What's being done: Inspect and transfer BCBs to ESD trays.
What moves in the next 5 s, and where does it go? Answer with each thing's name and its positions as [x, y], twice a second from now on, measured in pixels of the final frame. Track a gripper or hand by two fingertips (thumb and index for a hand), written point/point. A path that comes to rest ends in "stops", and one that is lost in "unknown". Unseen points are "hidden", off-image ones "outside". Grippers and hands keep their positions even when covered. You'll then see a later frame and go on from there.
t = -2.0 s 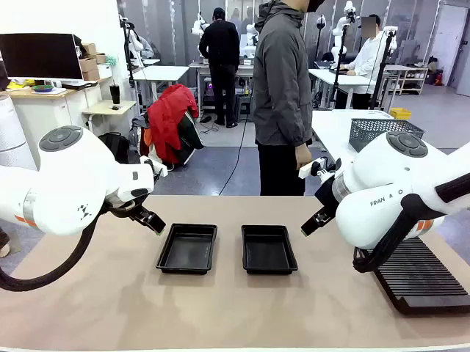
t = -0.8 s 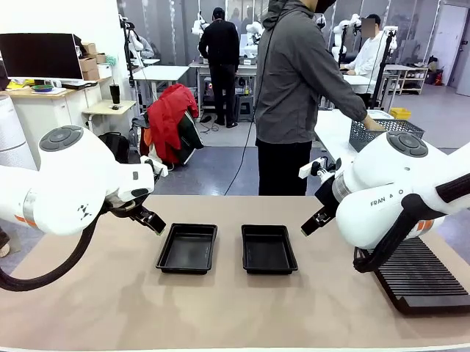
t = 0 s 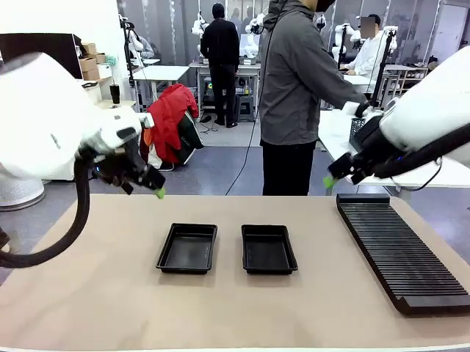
green circuit board: hidden [377, 84] [371, 87] [371, 90] [372, 92] [370, 93] [369, 92] [369, 92] [369, 92] [367, 93] [363, 96]
hand on the left: [374, 118]/[381, 120] [381, 89]/[387, 90] [375, 85]/[380, 87] [366, 90]/[370, 94] [353, 100]/[357, 105] [356, 97]/[359, 102] [363, 92]/[366, 97] [372, 90]/[377, 92] [373, 89]/[377, 92] [372, 89]/[376, 93] [369, 92]/[373, 97]
hand on the right: outside [379, 78]/[389, 75] [371, 80]/[379, 80] [368, 85]/[379, 81] [364, 89]/[380, 85] [361, 90]/[376, 88] [360, 88]/[369, 88] [359, 88]/[366, 87] stops
robot's left gripper: [162, 196]/[132, 191] [153, 156]/[121, 164] [129, 148]/[97, 164] [118, 145]/[85, 164] [122, 141]/[89, 159] [122, 141]/[89, 159] [122, 141]/[89, 159] [121, 141]/[88, 158] [116, 125]/[75, 137] [115, 119]/[72, 128] [120, 107]/[78, 110]
robot's right gripper: [352, 181]/[327, 183] [390, 155]/[364, 147] [418, 155]/[394, 137] [435, 155]/[412, 134] [443, 155]/[419, 133] [451, 147]/[427, 125] [456, 141]/[432, 120] [457, 140]/[432, 119] [461, 130]/[437, 109] [467, 129]/[442, 109] outside/[448, 110]

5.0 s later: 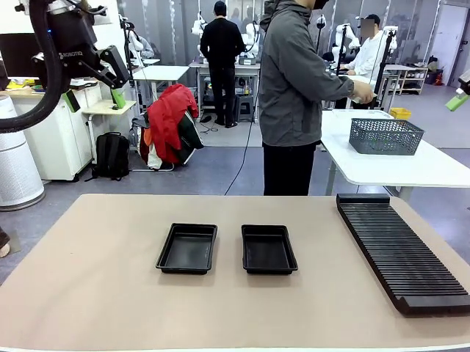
green circuit board: [363, 96] [367, 94] [374, 88] [373, 90] [375, 88] [353, 83] [331, 107] [328, 133] [369, 167] [378, 211] [381, 221]
hand on the left: [369, 92]/[373, 97] [372, 92]/[376, 97] [373, 90]/[377, 96] [373, 88]/[376, 95] [374, 84]/[376, 93] [364, 86]/[366, 92] [332, 102]/[331, 113] [267, 155]/[267, 164] [243, 167]/[243, 175] [236, 166]/[236, 173] [226, 171]/[225, 178]
hand on the right: [358, 89]/[366, 89] [359, 90]/[367, 89] [363, 90]/[370, 87] [364, 91]/[371, 89] [364, 90]/[372, 87] [348, 76]/[356, 75] [330, 99]/[336, 101] [333, 125]/[339, 129] [371, 155]/[377, 161] [380, 199]/[385, 205] [362, 190]/[367, 197]
robot's right gripper: outside/[448, 110] outside/[454, 108] outside/[457, 107] outside/[463, 108] stops

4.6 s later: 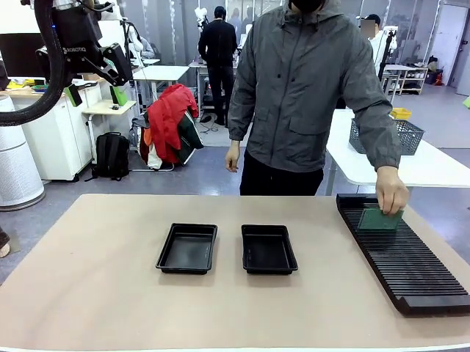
hand on the left: [235, 166]/[234, 172] [224, 173]/[223, 179] [214, 180]/[212, 186] [228, 183]/[226, 190] [250, 185]/[247, 192] [305, 160]/[303, 167] [366, 116]/[366, 123] [387, 124]/[389, 131] [382, 133]/[389, 137] [383, 116]/[389, 116] [381, 100]/[386, 99]
hand on the right: [382, 208]/[387, 213] [357, 186]/[362, 192] [332, 165]/[337, 171] [321, 158]/[324, 165] [313, 155]/[314, 161] [311, 144]/[312, 151] outside outside outside outside [329, 105]/[335, 105]
robot's left gripper: [121, 104]/[80, 104] [121, 104]/[80, 104] [121, 104]/[80, 104] [119, 92]/[79, 98] [121, 85]/[85, 98] stops
robot's right gripper: outside/[466, 108] outside/[466, 108] outside/[466, 108] outside/[467, 108] outside/[467, 108] outside/[467, 108] outside/[454, 120] [442, 151]/[423, 155] [420, 171]/[416, 186] [405, 188]/[410, 207] [397, 200]/[408, 221]

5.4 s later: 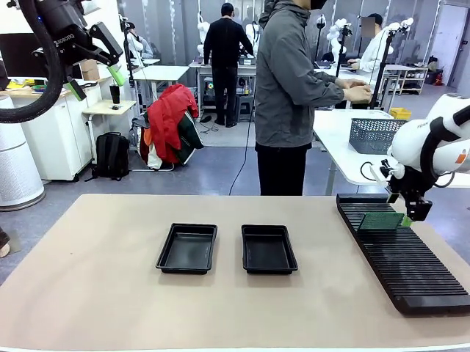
green circuit board: [363, 100] [358, 103] [367, 95] [369, 83] [363, 81] [360, 87] [362, 90] [362, 91] [360, 91] [361, 93] [363, 94]
hand on the left: [368, 95]/[371, 99] [365, 98]/[368, 102] [358, 101]/[359, 106] [351, 103]/[352, 109] [357, 87]/[359, 92] [354, 89]/[358, 93] [354, 88]/[359, 92] [358, 89]/[362, 93] [362, 89]/[365, 94] [363, 90]/[366, 96] [363, 94]/[367, 99]
hand on the right: [357, 87]/[366, 86] [359, 92]/[370, 92] [356, 92]/[375, 82] [363, 86]/[383, 73] [358, 84]/[376, 74] [359, 88]/[373, 85] [363, 88]/[372, 89] [361, 86]/[369, 87] [358, 85]/[365, 85] [355, 85]/[362, 85] [352, 86]/[359, 86]
robot's right gripper: [391, 203]/[404, 224] [381, 206]/[394, 227] [377, 206]/[389, 227] [376, 210]/[389, 230] [376, 210]/[388, 230] [376, 211]/[388, 230] [376, 214]/[385, 228] [376, 215]/[382, 226] [378, 218]/[382, 224] [380, 220]/[381, 222] [381, 221]/[381, 221]

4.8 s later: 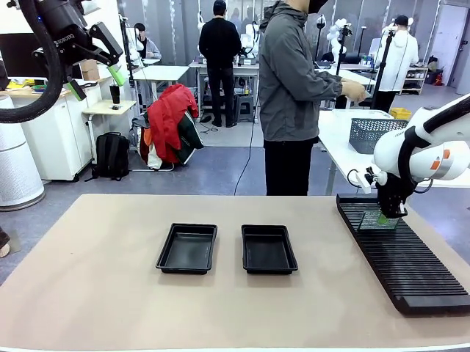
green circuit board: [380, 220] [381, 219] [391, 194] [400, 169] [407, 160] [412, 155] [414, 151] [414, 151] [399, 150] [371, 158] [334, 173]
green circuit board: [362, 94] [365, 95] [368, 93] [371, 91] [365, 88] [358, 85] [351, 86] [361, 103] hidden hidden hidden
hand on the left: [362, 92]/[365, 98] [364, 97]/[369, 99] [366, 95]/[369, 98] [367, 93]/[369, 97] [362, 91]/[365, 96] [356, 88]/[359, 95] [347, 87]/[354, 95] [336, 98]/[342, 106] [305, 151]/[304, 159] [267, 166]/[264, 174] [285, 161]/[282, 169]
hand on the right: [352, 86]/[360, 86] [350, 86]/[357, 85] [352, 91]/[359, 89] [354, 96]/[362, 94] [349, 93]/[357, 89] [343, 89]/[352, 84] [338, 87]/[346, 82] [354, 103]/[366, 101] [357, 120]/[365, 122] [350, 100]/[355, 105] [324, 110]/[328, 114]
robot's right gripper: [381, 221]/[381, 221] [381, 219]/[381, 219] [387, 198]/[387, 198] [401, 169]/[401, 170] [413, 154]/[414, 154] [414, 152]/[414, 153] [414, 153]/[414, 153] [414, 153]/[414, 153] [399, 152]/[399, 152] [371, 159]/[371, 159] [330, 174]/[330, 174]

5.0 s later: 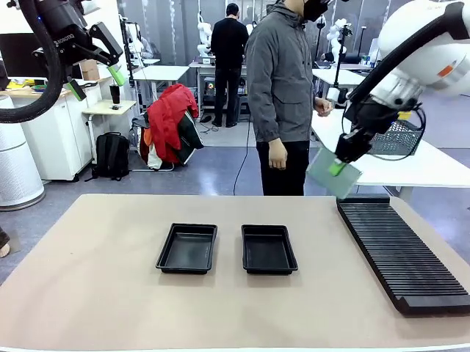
green circuit board: [334, 173] [285, 195] [244, 210] [214, 223] [192, 235] [185, 241] [185, 244] [186, 247] [185, 248] stops
hand on the left: [285, 161]/[282, 169] [287, 165]/[284, 172] [290, 168]/[286, 176] outside outside outside outside outside outside [365, 78]/[369, 81] outside
hand on the right: [324, 110]/[328, 114] [319, 106]/[322, 111] outside outside outside outside outside outside outside [357, 75]/[368, 74] outside
robot's right gripper: [330, 174]/[330, 174] [280, 196]/[279, 196] [240, 212]/[239, 212] [213, 222]/[213, 221] [191, 233]/[190, 233] [187, 240]/[187, 239] [189, 242]/[188, 241] [189, 242]/[188, 241] [192, 248]/[179, 238] [202, 243]/[176, 229] [213, 229]/[183, 221]

